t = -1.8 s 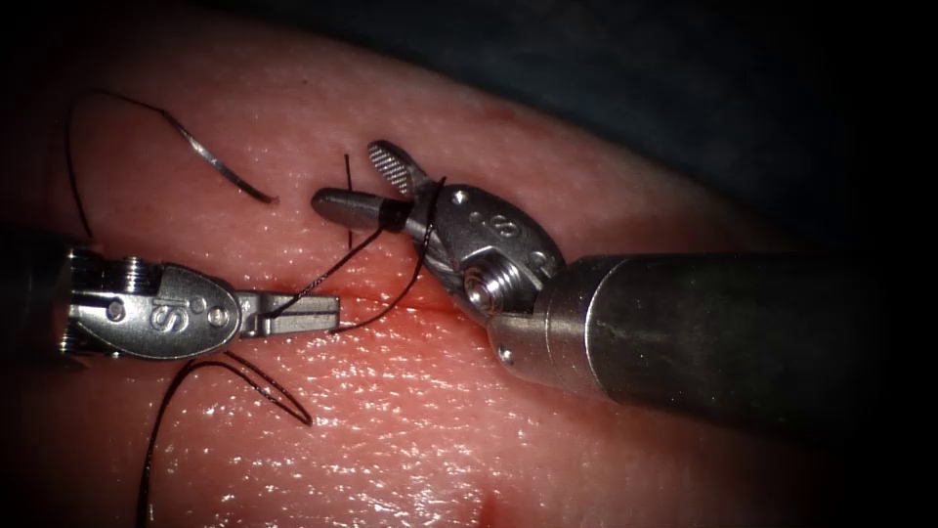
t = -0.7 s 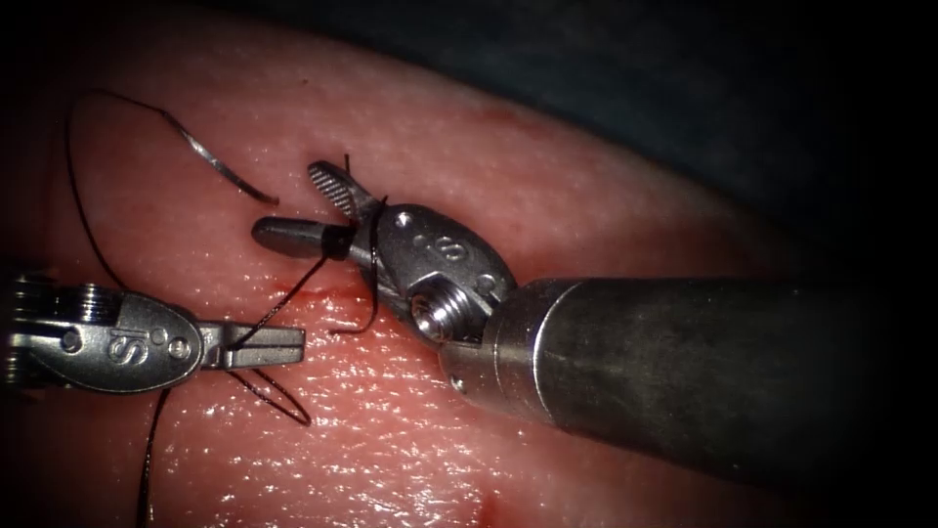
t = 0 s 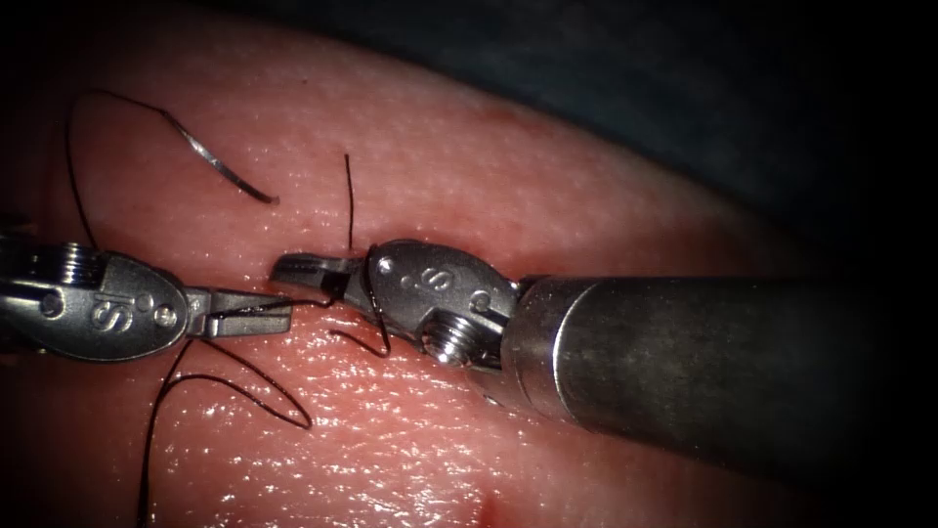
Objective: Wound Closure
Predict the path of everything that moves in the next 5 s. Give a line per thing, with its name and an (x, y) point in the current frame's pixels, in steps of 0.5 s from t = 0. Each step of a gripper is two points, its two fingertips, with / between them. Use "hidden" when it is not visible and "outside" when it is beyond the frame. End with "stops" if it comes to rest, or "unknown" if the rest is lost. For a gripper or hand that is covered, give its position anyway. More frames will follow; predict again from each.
black suture thread: (224, 323) (220, 321) (217, 323) (214, 326) (213, 326) (210, 329) (224, 327) (242, 330) (252, 323) (256, 314) (258, 310)
left gripper: (292, 307)/(290, 324) (305, 276)/(302, 293) (347, 260)/(343, 277) (344, 280)/(340, 295) (328, 326)/(325, 340) (352, 358)/(350, 373) (341, 369)/(339, 385) (322, 359)/(321, 374) (347, 314)/(346, 330) (355, 285)/(353, 301) (353, 270)/(352, 287)
right gripper: (271, 273)/(278, 260) (246, 343)/(251, 330) (217, 386)/(218, 371) (188, 370)/(191, 353) (230, 323)/(232, 305) (207, 260)/(217, 239) (224, 275)/(289, 211) (277, 274)/(355, 208) (289, 227)/(371, 177) (303, 196)/(379, 151) (310, 188)/(381, 146)

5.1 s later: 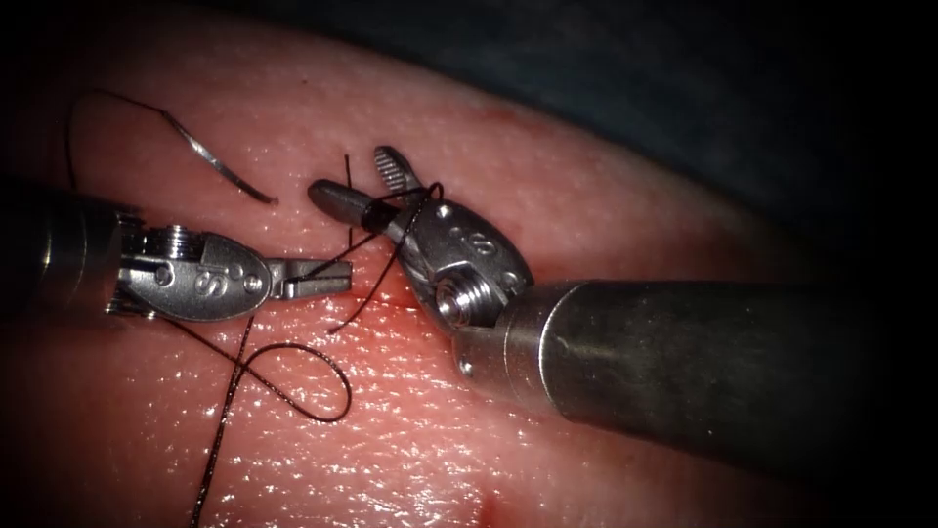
black suture thread: (258, 309) (256, 307) (255, 307) (253, 307) (249, 310) (243, 321) (234, 326) (230, 312) (226, 304) (226, 297) (227, 290)
left gripper: (352, 268)/(352, 285) (347, 263)/(347, 279) (343, 260)/(343, 274) (343, 260)/(343, 274) (343, 253)/(343, 268) (337, 222)/(337, 237) (325, 170)/(324, 186) (361, 88)/(359, 103) outside outside outside
right gripper: (311, 188)/(381, 147) (300, 173)/(369, 133) (293, 181)/(361, 141) (293, 186)/(349, 152) (302, 181)/(314, 169) (296, 221)/(307, 210) (290, 265)/(305, 254) (289, 324)/(305, 314) (293, 359)/(309, 349) (312, 356)/(328, 346) (331, 353)/(346, 343)

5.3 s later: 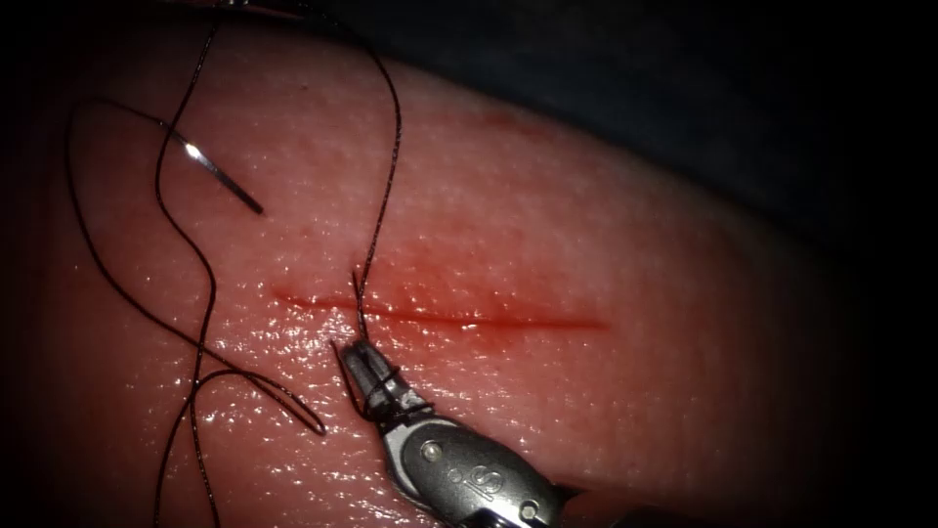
left gripper: (319, 1)/(317, 13) (234, 29)/(232, 166) (218, 100)/(228, 237) (159, 138)/(191, 316) (81, 125)/(132, 368) (234, 146)/(278, 324) (334, 155)/(390, 285) (340, 155)/(421, 263) (341, 167)/(413, 249) (365, 183)/(403, 230) (390, 198)/(394, 211)
right gripper: (343, 351)/(358, 342) (336, 352)/(352, 342) (336, 350)/(352, 340) (336, 350)/(352, 341) (336, 351)/(352, 342) (331, 352)/(347, 344) (327, 354)/(343, 345) (323, 356)/(339, 347) stops

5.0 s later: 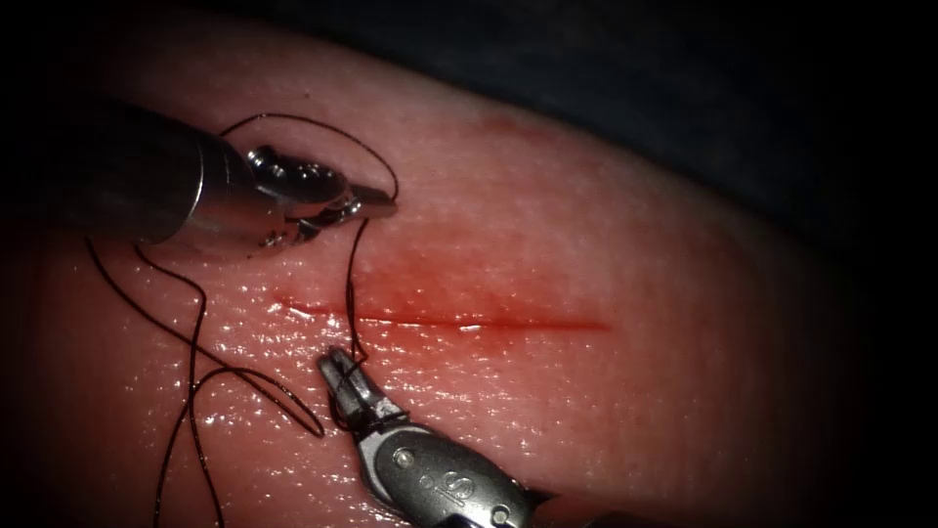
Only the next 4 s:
black suture thread: (229, 295) (226, 291) (224, 288) (226, 283) (235, 277) (244, 274) (257, 273) stops
curved metal needle: (220, 183) (223, 187) (225, 190) (227, 193) (223, 190) (218, 183) (226, 196) (225, 199) (222, 204)
left gripper: (390, 198)/(394, 211) (393, 126)/(395, 137) (395, 55)/(396, 62) (397, 12)/(397, 18) outside outside outside outside outside
right gripper: (321, 359)/(337, 351) (322, 359)/(338, 350) (322, 358)/(338, 349) (325, 366)/(341, 357) (318, 386)/(334, 378) (295, 406)/(314, 397) (292, 417)/(314, 406) (281, 424)/(303, 414) (267, 433)/(288, 424)

